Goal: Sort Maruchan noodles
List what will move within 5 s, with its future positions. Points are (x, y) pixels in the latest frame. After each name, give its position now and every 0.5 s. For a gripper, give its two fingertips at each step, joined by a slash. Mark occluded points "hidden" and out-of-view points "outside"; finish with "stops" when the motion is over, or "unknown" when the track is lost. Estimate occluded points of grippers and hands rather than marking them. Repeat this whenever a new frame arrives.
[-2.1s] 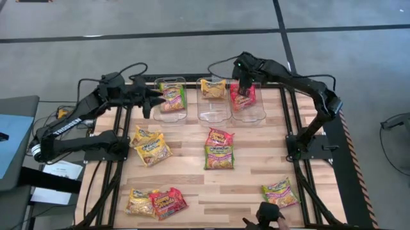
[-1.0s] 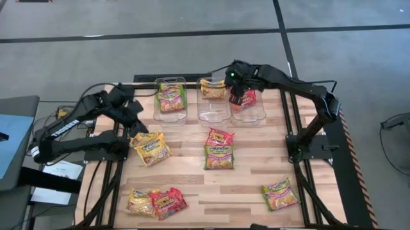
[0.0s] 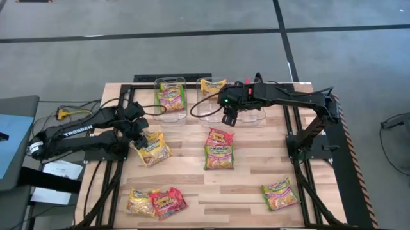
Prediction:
yellow noodle packet: (153, 150) (153, 150) (155, 154) (160, 156) (169, 155) (172, 156) (177, 163) (179, 166) (180, 166) stops
robot's left gripper: (145, 143)/(148, 147) (147, 144)/(150, 148) (149, 149)/(152, 153) (156, 151)/(156, 151) (165, 150)/(165, 150) (169, 153)/(169, 153) (173, 159)/(173, 159) (175, 159)/(175, 159) (176, 159)/(176, 159) (178, 158)/(178, 158) (179, 157)/(179, 157)
robot's right gripper: (225, 109)/(228, 101) (225, 109)/(228, 101) (225, 109)/(228, 101) (224, 110)/(228, 102) (220, 135)/(223, 128) (209, 152)/(211, 144) (202, 154)/(203, 146) (190, 147)/(192, 140) (186, 152)/(188, 145) (186, 160)/(187, 153) (188, 162)/(189, 157)

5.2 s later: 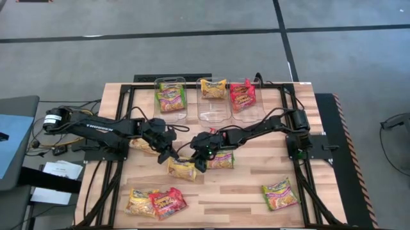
yellow noodle packet: (182, 169) (184, 167) (193, 144) (205, 109) (213, 90) (212, 91) (213, 95) stops
robot's left gripper: (179, 157)/(179, 157) (186, 150)/(186, 150) (193, 129)/(193, 129) (193, 111)/(193, 111) (190, 95)/(190, 95) (186, 87)/(186, 87) (185, 88)/(185, 88) (185, 88)/(185, 88) (184, 85)/(186, 88) (179, 81)/(181, 86) (172, 87)/(174, 91)
robot's right gripper: (189, 161)/(190, 159) (191, 159)/(191, 159) (197, 140)/(197, 140) (209, 105)/(209, 105) (221, 84)/(221, 84) (219, 88)/(219, 88) (217, 91)/(217, 91) (219, 91)/(220, 88) (217, 87)/(219, 81) (227, 108)/(228, 100) (229, 138)/(230, 131)

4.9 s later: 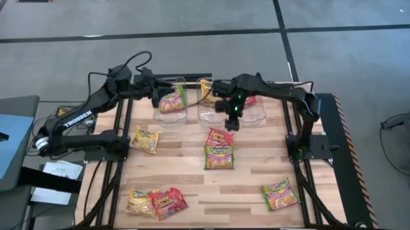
green and pink noodle packet: (280, 195) (280, 195) (280, 195) (280, 195) (280, 195) (280, 195) (280, 196) (278, 195) (271, 186) (263, 177) (258, 172)
robot's left gripper: (173, 85)/(174, 89) (172, 94)/(173, 98) stops
robot's right gripper: (228, 132)/(230, 125) (242, 162)/(244, 154) (269, 184)/(269, 175) (284, 192)/(283, 182) (282, 186)/(282, 177) (281, 190)/(279, 180) (282, 193)/(280, 184) (281, 193)/(280, 190) (272, 183)/(272, 183) (266, 174)/(266, 174) (264, 169)/(264, 169)

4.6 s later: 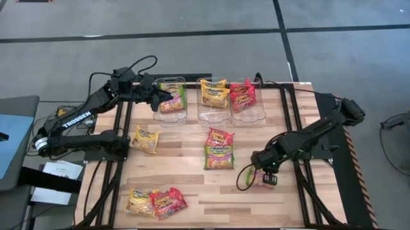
green and pink noodle packet: (262, 176) (255, 169) (240, 152) (229, 129) (216, 129) (207, 128) (203, 126) (202, 125) (200, 123) (199, 123) (196, 119)
robot's left gripper: (171, 94)/(173, 97) (171, 95)/(174, 97) (170, 94)/(173, 97) (184, 103)/(187, 106) (193, 110)/(195, 113) (196, 117)/(198, 121) (196, 118)/(198, 122) (196, 118)/(198, 123) (196, 118)/(197, 120) (196, 119)/(197, 120) (193, 116)/(193, 116)
robot's right gripper: (266, 172)/(266, 172) (263, 168)/(263, 168) (248, 150)/(248, 150) (237, 126)/(237, 126) (222, 124)/(222, 124) (212, 122)/(212, 122) (209, 122)/(209, 122) (207, 120)/(207, 120) (207, 121)/(207, 121) (207, 122)/(207, 119) (209, 119)/(211, 111)

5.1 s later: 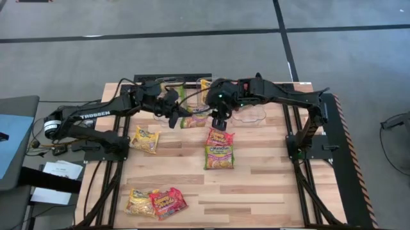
green and pink noodle packet: (195, 118) (174, 100) (172, 97) (171, 100) (173, 103) (173, 103) (173, 103) (173, 104) (172, 106) stops
robot's left gripper: (192, 114)/(192, 114) (171, 97)/(171, 97) (168, 98)/(168, 98) (166, 101)/(166, 101) (171, 103)/(171, 103) (169, 102)/(170, 102) (169, 103)/(169, 103) (167, 100)/(170, 101) (165, 97)/(169, 99) (161, 86)/(163, 88) (158, 74)/(157, 78)
robot's right gripper: (209, 116)/(210, 108) (217, 105)/(219, 98) (220, 103)/(222, 96) (221, 103)/(223, 96) (221, 103)/(223, 96) (221, 103)/(223, 96) (221, 103)/(223, 96) (221, 103)/(223, 96) (223, 104)/(225, 97) (226, 107)/(228, 100) (232, 126)/(232, 119)

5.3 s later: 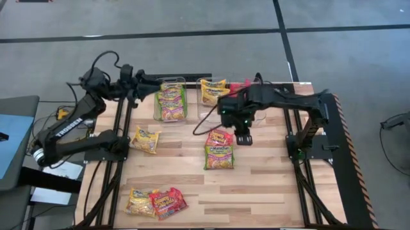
red noodle packet: (168, 203) (168, 203) (168, 203) (168, 203) (168, 203) (168, 203) (168, 203) (168, 203) (168, 204) (170, 205) (178, 201)
robot's left gripper: (162, 82)/(160, 86) (163, 122)/(159, 126) (154, 150)/(152, 153) (148, 164)/(147, 168) (152, 176)/(151, 182) (158, 179)/(158, 187) (162, 188)/(163, 195) (164, 193)/(165, 200) (166, 196)/(167, 203) (167, 200)/(167, 204) (175, 199)/(175, 199)
robot's right gripper: (238, 138)/(237, 131) (238, 157)/(237, 151) (233, 166)/(232, 159) (228, 176)/(229, 168) (229, 190)/(231, 180) (227, 191)/(229, 181) (225, 192)/(226, 182) (226, 196)/(228, 186) (227, 198)/(228, 188) (224, 195)/(227, 185) (223, 192)/(227, 183)

